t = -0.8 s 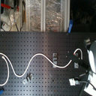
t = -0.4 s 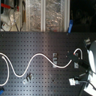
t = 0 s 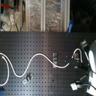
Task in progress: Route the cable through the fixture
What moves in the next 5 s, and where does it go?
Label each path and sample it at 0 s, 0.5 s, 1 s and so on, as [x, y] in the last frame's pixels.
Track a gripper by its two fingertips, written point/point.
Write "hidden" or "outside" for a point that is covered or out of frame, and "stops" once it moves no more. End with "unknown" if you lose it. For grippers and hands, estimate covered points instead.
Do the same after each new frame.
white cable: [35, 64] [34, 64] [34, 64] [34, 63] [34, 63] [34, 63] [34, 63] [34, 63] [34, 62] stops
robot's right gripper: [84, 66]/[84, 65] [83, 66]/[83, 65] [80, 62]/[80, 61] [76, 61]/[76, 60] [73, 63]/[73, 62] [72, 63]/[72, 62] [73, 62]/[74, 61] [73, 62]/[74, 61] [74, 59]/[75, 59] [74, 59]/[75, 59] [74, 56]/[74, 56]

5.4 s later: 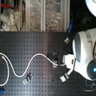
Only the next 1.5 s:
robot's right gripper: [73, 59]/[74, 60] [72, 57]/[73, 57] [72, 56]/[73, 57] [72, 56]/[72, 56]

